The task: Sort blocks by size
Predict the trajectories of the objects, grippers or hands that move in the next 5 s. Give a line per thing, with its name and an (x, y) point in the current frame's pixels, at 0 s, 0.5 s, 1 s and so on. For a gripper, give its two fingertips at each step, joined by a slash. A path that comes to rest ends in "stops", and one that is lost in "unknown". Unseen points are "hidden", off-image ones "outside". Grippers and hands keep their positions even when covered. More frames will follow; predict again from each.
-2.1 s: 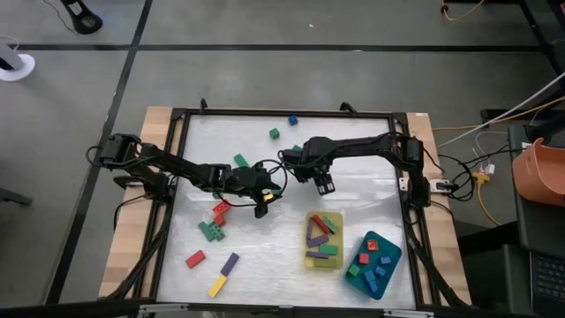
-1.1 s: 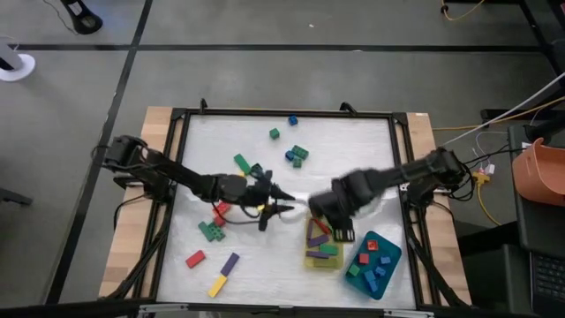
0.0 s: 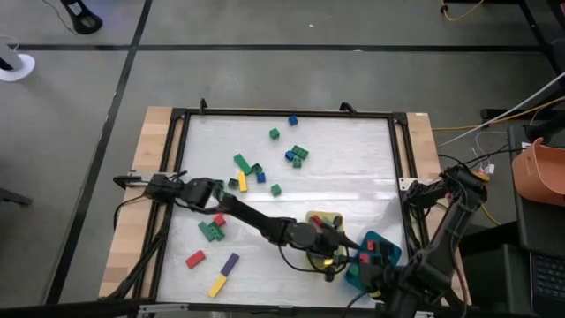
long dark green studded brick: (300, 152) (300, 152) (300, 152) (300, 152) (300, 152) (300, 152) (300, 152) (300, 152) hidden (299, 149) (308, 185)
robot's left gripper: (364, 251)/(363, 260) (362, 254)/(362, 263) (359, 251)/(359, 260) (322, 203)/(323, 211) (289, 178)/(290, 186) (256, 177)/(258, 184) (256, 180)/(258, 187) (256, 182)/(257, 189) (256, 182)/(258, 189) (257, 182)/(259, 188) (267, 166)/(270, 172)
robot's right gripper: (366, 284)/(366, 271) (364, 278)/(364, 265) (362, 275)/(362, 262) (354, 232)/(354, 221) (326, 183)/(325, 172) (299, 150)/(301, 140) (299, 146)/(304, 139) (297, 153)/(302, 145) (295, 157)/(300, 150) (299, 154)/(302, 148) (310, 185)/(311, 177)

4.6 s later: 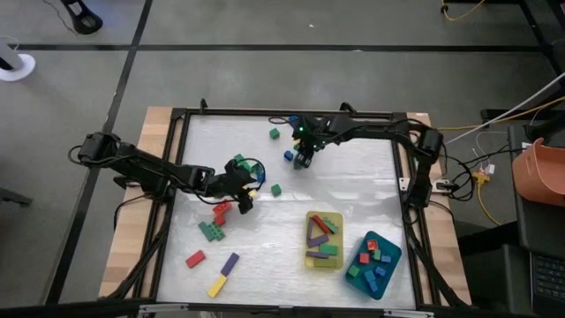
long dark green studded brick: (299, 149) (309, 190) (320, 231) (323, 241) stops
robot's left gripper: (257, 181)/(260, 188) (268, 164)/(271, 170) (267, 160)/(271, 166) (266, 137)/(270, 141) (276, 130)/(279, 135) (276, 129)/(279, 134) (275, 130)/(278, 135) (276, 132)/(279, 137) (283, 144)/(285, 150) stops
robot's right gripper: (300, 153)/(304, 146) (313, 192)/(313, 184) (325, 231)/(322, 221) (327, 233)/(324, 221) (334, 231)/(331, 219) (334, 229)/(330, 217) stops

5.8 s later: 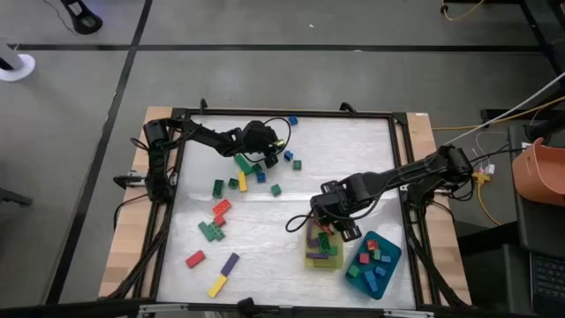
robot's left gripper: (279, 144)/(281, 149) (293, 152)/(293, 156) (301, 188)/(300, 193) (302, 190)/(300, 195) (302, 189)/(299, 195) (303, 182)/(300, 188) (303, 178)/(300, 184) (304, 178)/(301, 188) (301, 181)/(298, 193) (302, 172)/(300, 184) (301, 166)/(301, 178)
robot's right gripper: (335, 224)/(330, 212) (327, 192)/(325, 179) (309, 185)/(305, 172) (307, 195)/(302, 183) (304, 198)/(298, 185) (300, 193)/(294, 180) (298, 187)/(294, 178) (301, 187)/(297, 178) (335, 215)/(332, 207) (362, 260)/(359, 251) (375, 281)/(373, 270)

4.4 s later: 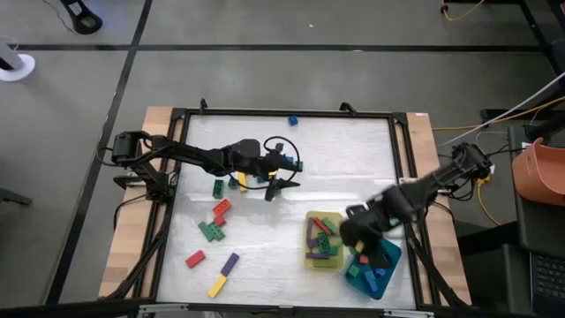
robot's left gripper: (302, 172)/(300, 184) (302, 171)/(301, 183) (294, 155)/(297, 167) (289, 148)/(293, 158) (289, 148)/(291, 159) (287, 153)/(289, 164) (289, 152)/(290, 162) (287, 153)/(289, 163) (288, 156)/(290, 166) (292, 159)/(292, 163) (298, 164)/(299, 167)
robot's right gripper: (359, 254)/(356, 245) (374, 279)/(372, 269) (375, 284)/(374, 273) (371, 280)/(370, 269) (369, 280)/(368, 264) (371, 273)/(370, 255) (365, 262)/(363, 244) (361, 255)/(357, 237) (355, 248)/(351, 230) (354, 245)/(349, 227) (336, 217)/(332, 202)

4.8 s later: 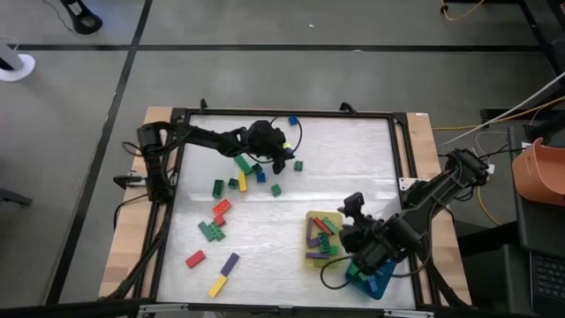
small blue block: (288, 151) (294, 180) (297, 200) (295, 205) (295, 209) (313, 216) hidden hidden hidden hidden hidden
robot's left gripper: (293, 155)/(294, 158) (306, 186)/(305, 189) (307, 205)/(305, 209) (307, 209)/(305, 213) (307, 212)/(303, 218) (304, 212)/(299, 223) (301, 201)/(298, 212) (301, 198)/(298, 208) (283, 179)/(285, 189) (276, 183)/(279, 192) (280, 188)/(282, 194)
robot's right gripper: (342, 225)/(338, 209) (319, 209)/(316, 193) (303, 211)/(300, 196) (299, 214)/(295, 202) (296, 212)/(293, 204) (309, 219)/(306, 210) (360, 262)/(358, 252) (371, 279)/(370, 265) (371, 281)/(369, 265) (373, 278)/(371, 262) (361, 267)/(357, 252)

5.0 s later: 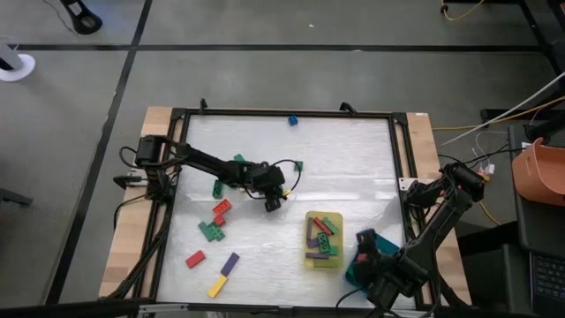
green cube: hidden hidden hidden (301, 228) (300, 229) (300, 230) (300, 234) (304, 236) (323, 238) hidden hidden
robot's left gripper: (280, 188)/(282, 194) (308, 206)/(307, 211) (308, 224)/(304, 230) (307, 226)/(303, 232) (305, 228)/(301, 234) (306, 229)/(302, 235) (306, 235)/(301, 241) (309, 230)/(304, 240) (307, 222)/(302, 233) (310, 203)/(308, 215) (309, 172)/(311, 183)
robot's right gripper: (361, 267)/(357, 252) (332, 239)/(327, 227) (316, 221)/(312, 208) (306, 228)/(301, 216) (306, 231)/(300, 219) (304, 237)/(298, 225) (302, 235)/(297, 224) (303, 236)/(299, 229) (344, 247)/(342, 238) (374, 263)/(374, 252) (375, 255)/(377, 244)

